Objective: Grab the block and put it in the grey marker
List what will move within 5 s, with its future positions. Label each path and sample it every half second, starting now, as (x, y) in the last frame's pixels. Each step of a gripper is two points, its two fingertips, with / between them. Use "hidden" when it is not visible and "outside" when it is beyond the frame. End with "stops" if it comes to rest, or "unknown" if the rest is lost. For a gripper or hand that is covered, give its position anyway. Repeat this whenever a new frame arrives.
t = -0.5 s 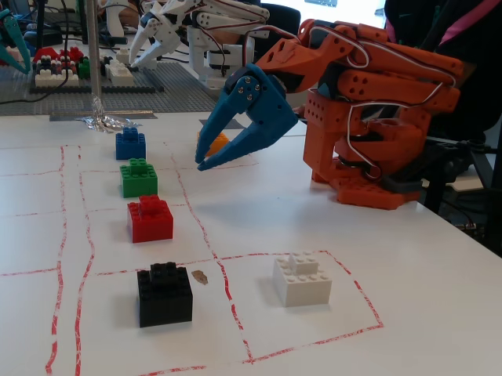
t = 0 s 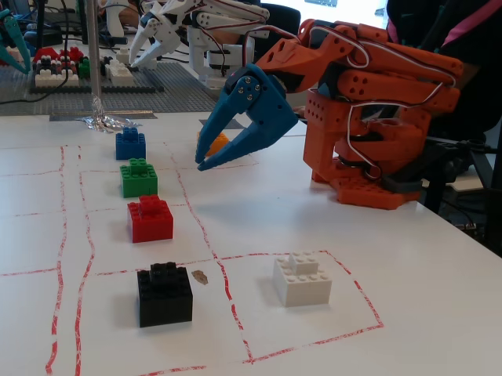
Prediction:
orange block: (213, 141) (213, 141) (213, 141) (213, 141) (213, 141) (213, 141) (213, 141) (214, 141) (215, 140) (213, 128) (198, 95)
gripper: (205, 169)/(205, 169) (207, 172)/(207, 172) (208, 160)/(208, 160) (202, 121)/(202, 121) (215, 114)/(215, 114) (221, 111)/(201, 101) (226, 125)/(206, 117) (221, 147)/(203, 139) (220, 154)/(212, 150) (214, 139)/(203, 135) (214, 105)/(192, 103)

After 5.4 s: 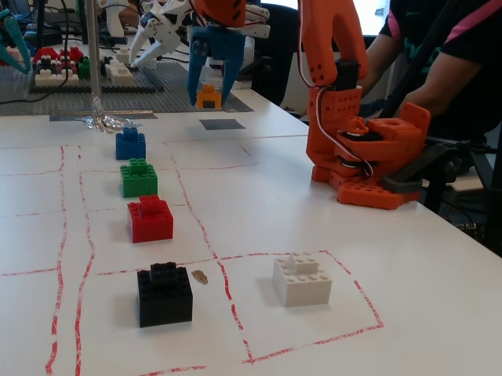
orange block: (209, 97) (222, 111) stops
gripper: (223, 108)/(202, 107) (238, 121)/(218, 122) (234, 121)/(194, 121) (253, 97)/(204, 99) (233, 89)/(227, 89) (204, 109)/(204, 109) (190, 133)/(190, 133) (205, 166)/(205, 166) (211, 174)/(211, 174) stops

